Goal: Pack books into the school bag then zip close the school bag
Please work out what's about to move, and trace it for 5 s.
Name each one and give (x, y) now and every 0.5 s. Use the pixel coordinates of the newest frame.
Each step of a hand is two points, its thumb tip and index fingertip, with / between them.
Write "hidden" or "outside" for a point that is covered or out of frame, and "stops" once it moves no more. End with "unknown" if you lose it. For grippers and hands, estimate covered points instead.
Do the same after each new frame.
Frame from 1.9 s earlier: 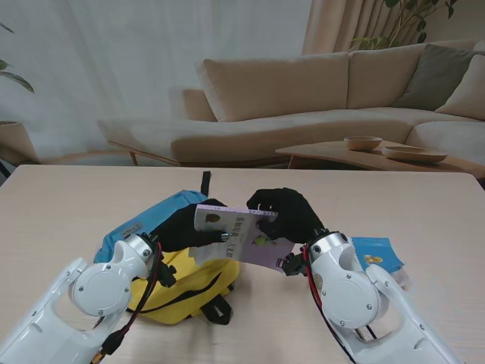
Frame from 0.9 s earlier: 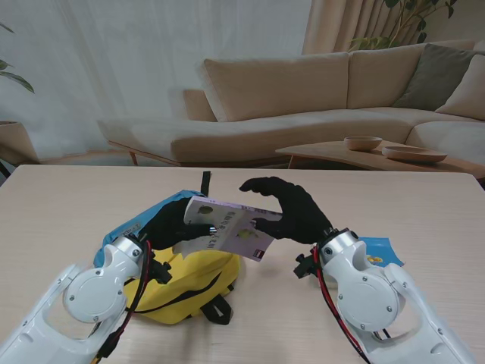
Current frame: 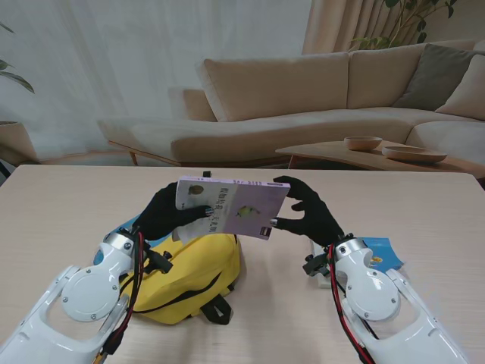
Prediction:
purple and white book: (231, 209) (244, 206) (247, 208) (253, 208) (266, 201) (278, 197) (279, 198) (279, 205) (271, 230) (255, 252) (237, 257)
left robot hand: (211, 210)/(205, 190) (223, 207)/(213, 189) (223, 210)/(214, 191) (219, 215)/(213, 194) (201, 233)/(205, 203) (191, 272)/(196, 244) (189, 282)/(193, 260) (185, 272)/(188, 257) (175, 248)/(179, 236) (166, 227)/(172, 215) (165, 219)/(170, 207)
right robot hand: (272, 222)/(274, 180) (264, 212)/(277, 193) (268, 209)/(281, 196) (274, 205)/(287, 196) (286, 199)/(300, 191) (296, 195)/(311, 188) (297, 195)/(311, 189) (298, 201)/(312, 195) (292, 221)/(305, 212) (275, 240)/(288, 229) (254, 245)/(268, 233)

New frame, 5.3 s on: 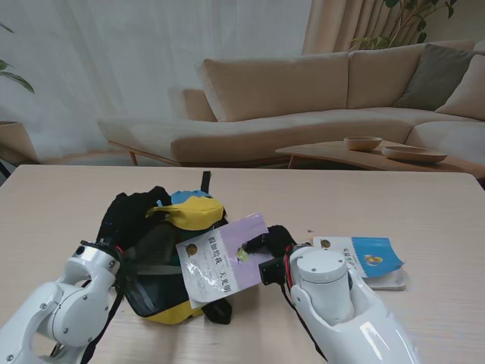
purple and white book: (227, 259) (206, 255) (192, 250) (184, 247) (176, 247) (171, 247) (168, 248) (167, 248) (168, 249) (170, 251) (173, 252)
left robot hand: (164, 215)/(169, 203) (167, 219)/(172, 208) (169, 222)/(174, 210) (172, 225)/(176, 214) (174, 228)/(179, 217) stops
right robot hand: (242, 247)/(258, 236) (222, 244)/(236, 235) (206, 241)/(220, 233) (196, 239)/(211, 231) (188, 239)/(202, 230) (182, 239)/(195, 229) (178, 239)/(191, 229) (177, 240)/(191, 229) (183, 240)/(197, 226) (194, 238)/(208, 221) (205, 235)/(215, 216)

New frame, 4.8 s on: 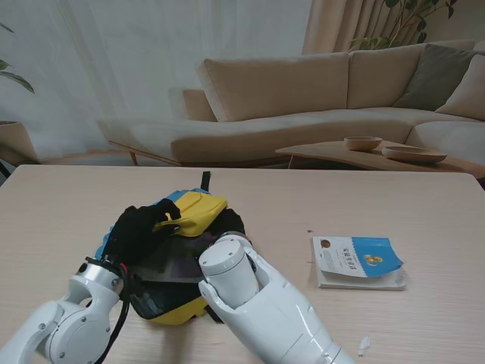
left robot hand: (174, 228)/(177, 218) (175, 227)/(178, 217) (180, 233)/(182, 222) (188, 254)/(191, 241) (196, 275)/(196, 253) (203, 262)/(205, 234) (212, 238)/(217, 210) stops
right robot hand: (202, 236)/(214, 216) (211, 234)/(217, 218) (225, 234)/(228, 220) (257, 228)/(259, 209) (274, 222)/(275, 201) (292, 224)/(290, 202) (321, 227)/(318, 204) (352, 241)/(347, 218) (368, 256)/(358, 231) (372, 265)/(354, 232) (374, 266)/(354, 233)

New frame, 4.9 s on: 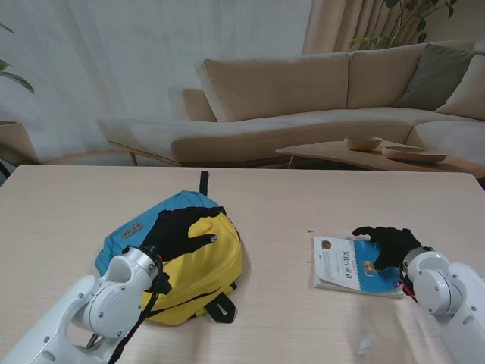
blue and white book: (357, 266) (357, 267) (357, 270) (359, 271) (361, 270) (351, 255) (337, 235) (313, 220) (296, 216) (283, 221) (274, 224)
left robot hand: (215, 238)/(220, 212) (214, 238)/(217, 212) (213, 240)/(217, 213) (212, 240)/(216, 214) (213, 241)/(217, 215) (216, 241)/(220, 215) (222, 238)/(227, 212) (231, 237)/(234, 205) (238, 228)/(239, 189) (246, 218)/(248, 183) (247, 220)/(242, 193)
right robot hand: (374, 266)/(353, 233) (374, 265)/(358, 234) (377, 260)/(363, 242) (378, 260)/(365, 243) (377, 255)/(364, 237) (375, 242)/(364, 226) (362, 223)/(353, 207) (339, 207)/(332, 192) (323, 200)/(318, 187) (311, 205)/(307, 191) (301, 206)/(298, 191)

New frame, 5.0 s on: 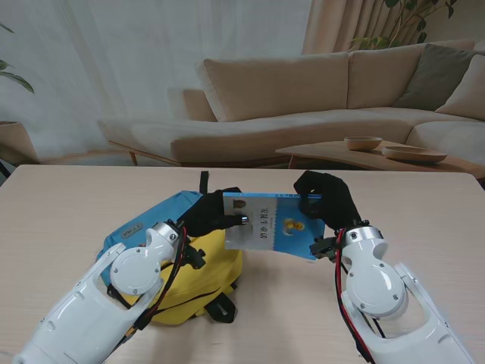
blue and white book: (274, 224) (266, 218) (257, 212) (253, 208) (258, 207) (260, 209) (265, 208) (273, 205) (285, 202) (287, 202) (287, 207)
left robot hand: (247, 220)/(242, 193) (239, 214)/(233, 188) (231, 207)/(224, 183) (227, 203)/(219, 180) (230, 201)/(219, 179) (232, 204)/(220, 181) (225, 211)/(216, 188) (214, 236)/(210, 212) (201, 274)/(206, 246) (204, 295)/(208, 269) (194, 276)/(200, 259)
right robot hand: (301, 206)/(298, 191) (304, 205)/(303, 182) (306, 203)/(307, 173) (300, 209)/(301, 174) (285, 215)/(293, 190) (281, 215)/(294, 199) (286, 210)/(299, 198) (295, 205)/(308, 196) (305, 202)/(318, 194) (307, 202)/(321, 194) (307, 207)/(320, 199)

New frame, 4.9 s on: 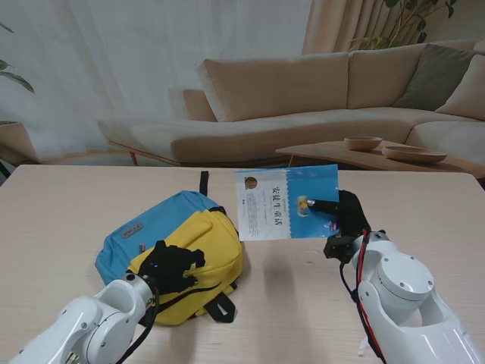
blue and white book: (288, 203) (282, 224) (269, 247) (247, 259) (225, 260) (204, 257) (187, 254) (178, 249) (170, 246) (164, 246) (161, 246)
left robot hand: (196, 281)/(202, 264) (185, 255)/(190, 240) (173, 231)/(178, 218) (167, 216)/(173, 204) (168, 213)/(174, 202) (171, 217)/(177, 205) (171, 220)/(177, 209) (170, 221)/(176, 210) stops
right robot hand: (308, 203)/(321, 196) (303, 221)/(316, 211) (288, 240)/(301, 227) (266, 251)/(280, 238) (243, 252)/(257, 240) (220, 249)/(235, 239) (203, 247)/(218, 237) (193, 243)/(208, 233) (183, 241)/(198, 230) (177, 241)/(191, 230) (173, 241)/(187, 230)

